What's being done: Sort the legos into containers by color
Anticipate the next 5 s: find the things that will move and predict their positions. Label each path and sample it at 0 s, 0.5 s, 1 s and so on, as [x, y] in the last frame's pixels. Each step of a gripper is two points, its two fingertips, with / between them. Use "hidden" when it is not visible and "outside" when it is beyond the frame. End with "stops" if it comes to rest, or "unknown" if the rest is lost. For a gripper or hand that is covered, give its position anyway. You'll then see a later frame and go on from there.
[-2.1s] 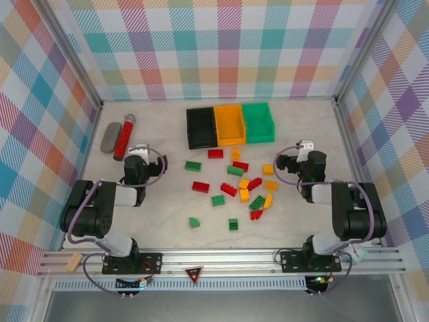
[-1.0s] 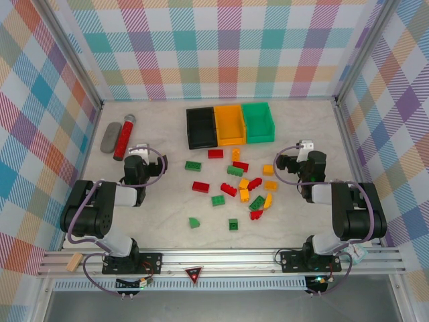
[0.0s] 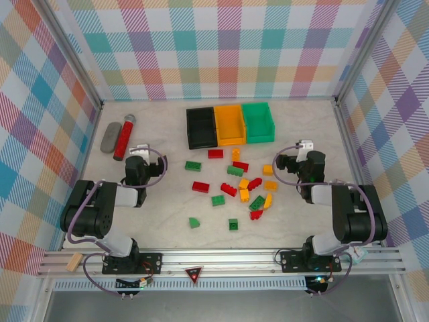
green rectangular lego brick: [193, 166] [193, 166] [193, 166] [193, 166] [193, 166] [197, 150] [201, 131] hidden [204, 125] stops
robot's left gripper: [139, 157]/[162, 156] [137, 160]/[160, 159] [129, 136]/[152, 128] [175, 163]/[195, 158] [184, 167]/[203, 168] [186, 165]/[199, 167] [189, 122]/[206, 124] [180, 144]/[200, 146] [182, 155]/[201, 148] [193, 161]/[213, 155] [180, 159]/[200, 152]
robot's right gripper: [281, 153]/[302, 152] [286, 147]/[308, 149] [263, 159]/[281, 163] [261, 159]/[280, 164] [260, 161]/[279, 166] [260, 161]/[279, 166] [260, 160]/[279, 166] [250, 161]/[268, 164] [240, 163]/[252, 164] [238, 165]/[249, 166] [230, 168]/[243, 168]

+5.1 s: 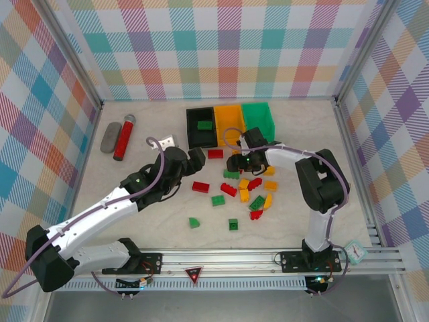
red rectangular lego brick: [237, 168] hidden [230, 166] hidden hidden [225, 128] stops
robot's left gripper: [179, 160]/[199, 153] [183, 165]/[203, 159] [182, 164]/[203, 157] [181, 165]/[202, 159] [179, 166]/[200, 160] [178, 165]/[199, 158] [180, 164]/[202, 159] [180, 164]/[202, 159] [181, 164]/[202, 159] [180, 164]/[201, 158] [184, 163]/[205, 159]
robot's right gripper: [229, 168]/[243, 168] [225, 170]/[237, 168] [229, 172]/[234, 171] [231, 171]/[235, 171] [220, 128]/[225, 127] [234, 152]/[246, 151] [262, 168]/[275, 169] [261, 173]/[270, 173] [262, 161]/[275, 162] [265, 166]/[272, 166] [253, 116]/[264, 117]

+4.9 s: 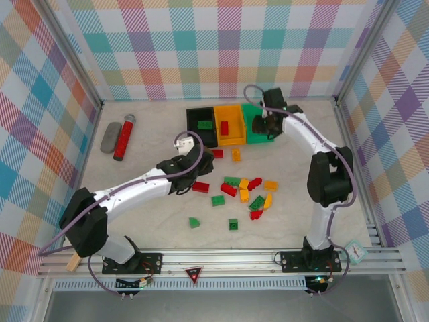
red arched lego piece: [255, 184] [255, 184] [255, 184] [255, 184] [254, 185] [251, 188] [249, 191] [251, 192] hidden hidden [232, 132]
robot's left gripper: [183, 163]/[204, 159] [183, 164]/[205, 160] [191, 167]/[212, 164] [199, 170]/[219, 167] [208, 172]/[227, 169] [214, 174]/[232, 171] [208, 170]/[227, 165] [197, 169]/[216, 164] [187, 165]/[206, 158] [184, 166]/[204, 159] [182, 168]/[202, 162]
robot's right gripper: [257, 129]/[265, 130] [254, 143]/[267, 144] [257, 155]/[269, 156] [250, 173]/[262, 174] [250, 178]/[262, 179] [243, 180]/[254, 181] [244, 181]/[255, 181] [244, 191]/[254, 191] [245, 178]/[250, 178] [221, 119]/[233, 118] [234, 152]/[247, 150]

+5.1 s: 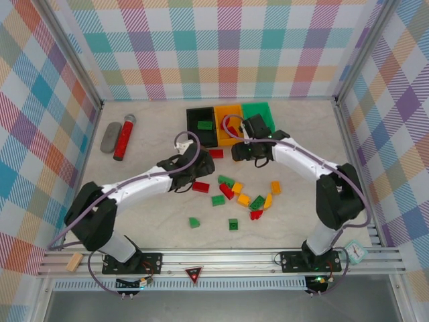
yellow narrow lego brick: [236, 155] [236, 155] hidden [237, 155] hidden hidden hidden hidden [254, 119] stops
robot's left gripper: [187, 168]/[207, 163] [209, 169]/[228, 165] [225, 159]/[243, 157] [229, 152]/[245, 153] [230, 156]/[242, 157] [232, 157]/[238, 157] [250, 124]/[257, 124] [245, 119]/[263, 114] [235, 135]/[254, 131] [216, 153]/[235, 148] [210, 151]/[229, 148]
robot's right gripper: [237, 154]/[250, 152] [255, 170]/[269, 169] [260, 169]/[274, 170] [261, 166]/[275, 167] [261, 166]/[275, 168] [262, 166]/[276, 167] [265, 165]/[279, 166] [266, 164]/[280, 166] [263, 167]/[277, 168] [256, 169]/[270, 170] [260, 179]/[274, 181]

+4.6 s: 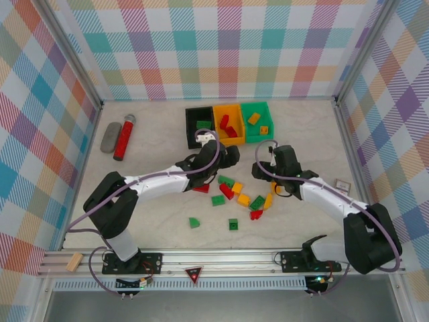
yellow rectangular lego brick: [276, 187] [276, 187] [275, 188] [275, 188] hidden hidden hidden [253, 115] hidden [259, 125] [259, 125]
robot's left gripper: [215, 155]/[234, 151] [209, 151]/[229, 148] [207, 155]/[227, 153] [188, 154]/[210, 152] [169, 160]/[191, 156] [162, 168]/[185, 162] [154, 171]/[178, 167] [156, 155]/[180, 153] [162, 148]/[184, 146] [176, 152]/[195, 150] [188, 169]/[206, 166]
robot's right gripper: [256, 168]/[269, 170] [264, 182]/[278, 184] [269, 186]/[282, 188] [272, 187]/[278, 188] [272, 191]/[277, 192] [262, 165]/[267, 166] [254, 134]/[259, 135] [248, 109]/[257, 111] [240, 138]/[251, 139] [246, 179]/[257, 181] [244, 183]/[257, 182]

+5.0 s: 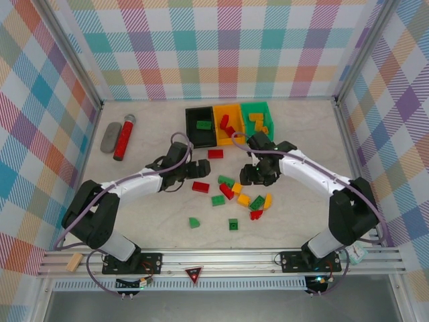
yellow studded lego brick: [243, 200] [243, 201] [241, 203] [237, 205] [236, 199] [245, 156] [250, 124] [253, 129] stops
robot's left gripper: [187, 169]/[206, 167] [182, 170]/[202, 167] [180, 175]/[201, 171] [172, 178]/[195, 175] [175, 178]/[198, 176] [179, 178]/[202, 176] [180, 183]/[203, 181] [180, 187]/[203, 184] [183, 191]/[205, 189] [191, 186]/[212, 186] [191, 186]/[212, 188]
robot's right gripper: [244, 183]/[257, 183] [238, 201]/[249, 199] [236, 202]/[246, 200] [227, 204]/[240, 201] [234, 204]/[241, 203] [239, 154]/[247, 154] [244, 119]/[252, 121] [247, 121]/[258, 124] [248, 135]/[260, 137] [261, 185]/[274, 186] [264, 191]/[277, 193]

